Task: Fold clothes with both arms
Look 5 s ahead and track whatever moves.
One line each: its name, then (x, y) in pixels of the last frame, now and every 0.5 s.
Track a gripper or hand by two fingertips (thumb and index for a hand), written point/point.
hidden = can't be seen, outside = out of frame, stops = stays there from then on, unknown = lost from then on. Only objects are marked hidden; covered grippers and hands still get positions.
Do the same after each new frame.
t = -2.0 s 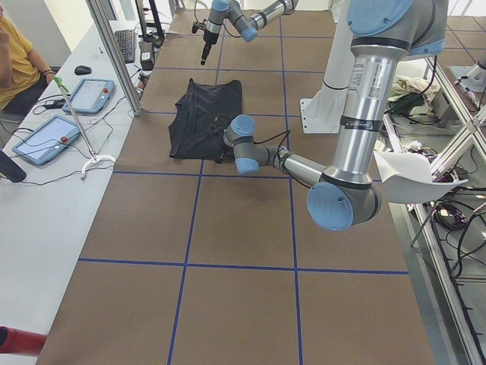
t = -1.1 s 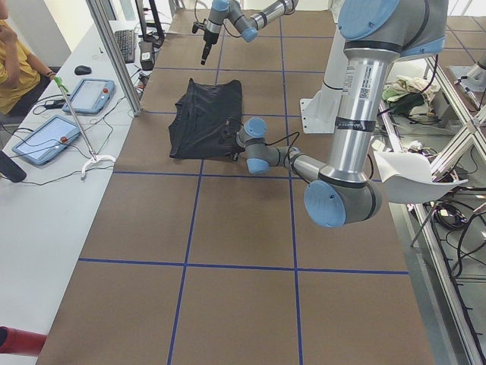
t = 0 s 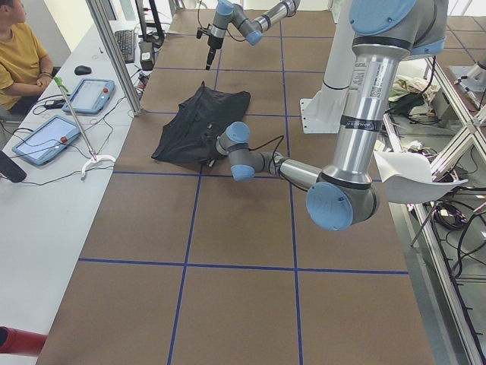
black shirt: (200, 126) (194, 132) (189, 137) stops
human hand on the left: (44, 83)/(41, 79) (47, 80)/(47, 77) (51, 77)/(54, 75) (52, 74)/(56, 74) (52, 72)/(56, 72) stops
human hand on the right: (43, 78)/(39, 83) (47, 74)/(47, 77) (51, 69)/(56, 71) (52, 67)/(58, 69) (52, 66)/(59, 68) stops
robot's left gripper: (210, 161)/(211, 161) (165, 172)/(165, 172) (153, 172)/(156, 169) (163, 176)/(175, 162) (165, 177)/(178, 162) stops
robot's right gripper: (207, 70)/(209, 64) (208, 71)/(210, 64) (208, 73)/(210, 66) (199, 86)/(204, 80) (196, 100)/(202, 96) (199, 106)/(205, 102) (199, 108)/(204, 104) stops

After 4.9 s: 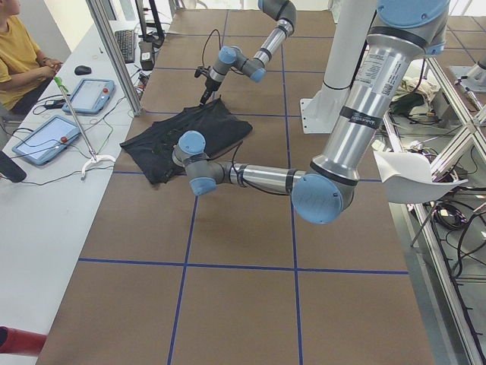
black shirt: (187, 138) (187, 138) (191, 136) (202, 131) (207, 130) (212, 129) stops
robot's right gripper: (201, 107)/(202, 106) (202, 106)/(202, 106) (208, 102)/(208, 102) (232, 100)/(232, 100) (247, 103)/(247, 102) (240, 98)/(240, 94) (229, 107)/(230, 96) (226, 114)/(227, 100) (225, 117)/(226, 102) (224, 117)/(225, 102) (224, 114)/(223, 99)

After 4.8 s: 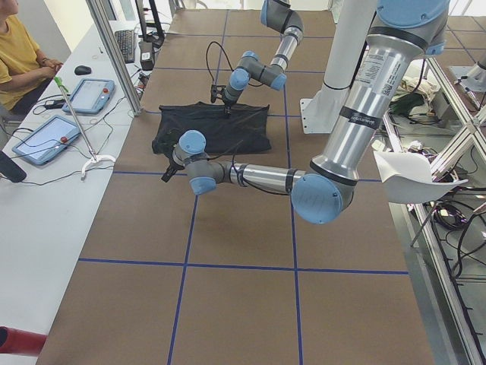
human hand on the left: (52, 68)/(57, 71) (52, 68)/(57, 70) (52, 68)/(57, 70) (48, 62)/(52, 64) (24, 35)/(25, 33) (7, 15)/(4, 9) outside outside outside outside outside
robot's right gripper: (224, 117)/(224, 102) (224, 108)/(223, 93) (229, 95)/(227, 81) (226, 97)/(224, 83) (232, 106)/(232, 92) (245, 112)/(246, 98) (247, 111)/(248, 95) (250, 101)/(250, 86) (247, 92)/(247, 77) (224, 101)/(224, 87) (206, 111)/(208, 97)

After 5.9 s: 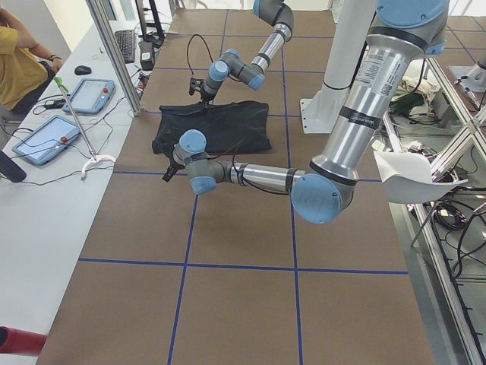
human hand on the right: (54, 66)/(55, 72) (54, 66)/(55, 72) (54, 66)/(56, 72) (54, 65)/(56, 71) (52, 63)/(54, 69) (44, 60)/(47, 65) (35, 56)/(41, 62) (34, 56)/(39, 61) stops
robot's left gripper: (167, 177)/(179, 161) (167, 177)/(179, 161) (167, 176)/(179, 160) (176, 164)/(185, 146) (220, 153)/(225, 134) (254, 154)/(255, 136) (258, 152)/(259, 137) (264, 151)/(264, 138) (267, 150)/(266, 139) (266, 145)/(266, 144) (266, 144)/(266, 143)
robot's right gripper: (202, 114)/(203, 101) (199, 102)/(199, 88) (204, 88)/(202, 74) (209, 84)/(210, 73) (231, 81)/(233, 73) (238, 82)/(240, 74) (238, 82)/(240, 74) (238, 82)/(240, 74) (238, 82)/(240, 74) (239, 83)/(241, 75) (242, 93)/(245, 86)

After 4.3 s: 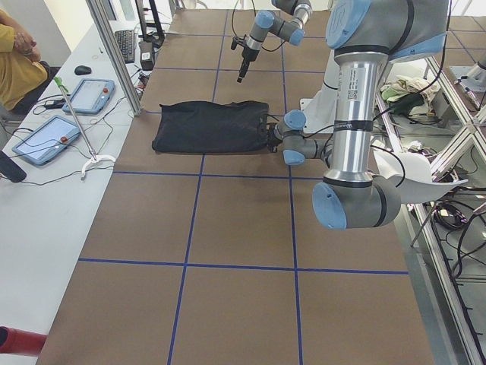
black shirt: (213, 128) (213, 128) (213, 128) (213, 128) (213, 128) (213, 127) (213, 127) (216, 124) (220, 122) (228, 115) (231, 112)
robot's left gripper: (266, 146)/(266, 144) (266, 144)/(266, 144) (266, 144)/(266, 143) (266, 143)/(266, 142) (266, 143)/(266, 142) (266, 143)/(266, 142) (266, 142)/(266, 142) (267, 141)/(267, 141) (268, 133)/(268, 132) (277, 115)/(277, 114) (283, 100)/(283, 99)
robot's right gripper: (239, 82)/(240, 74) (242, 89)/(244, 82) (239, 100)/(242, 93) (235, 106)/(239, 99) (235, 108)/(238, 102) (236, 108)/(238, 104) (237, 108)/(239, 105) (238, 105)/(238, 105) (245, 98)/(245, 97) (262, 89)/(262, 89) (259, 82)/(259, 82)

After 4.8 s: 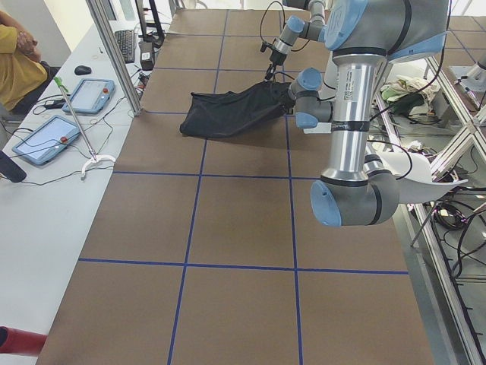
black shirt: (233, 112) (229, 111) (226, 111) (221, 111) (216, 114) (211, 116) (208, 117) stops
robot's left gripper: (282, 106)/(282, 105) (277, 95)/(277, 95) (255, 97)/(255, 96) (228, 96)/(228, 96) (203, 98)/(203, 98) (189, 108)/(189, 108) (183, 124)/(183, 123) (182, 127)/(183, 121) (190, 133)/(197, 118) (194, 135)/(201, 120) (194, 136)/(201, 120)
robot's right gripper: (263, 85)/(263, 85) (252, 79)/(252, 79) (240, 79)/(240, 79) (231, 79)/(231, 79) (223, 83)/(224, 83) (216, 88)/(216, 88) (209, 91)/(210, 91) (202, 93)/(203, 90) (197, 87)/(202, 80) (210, 93)/(212, 83) (222, 103)/(222, 95)

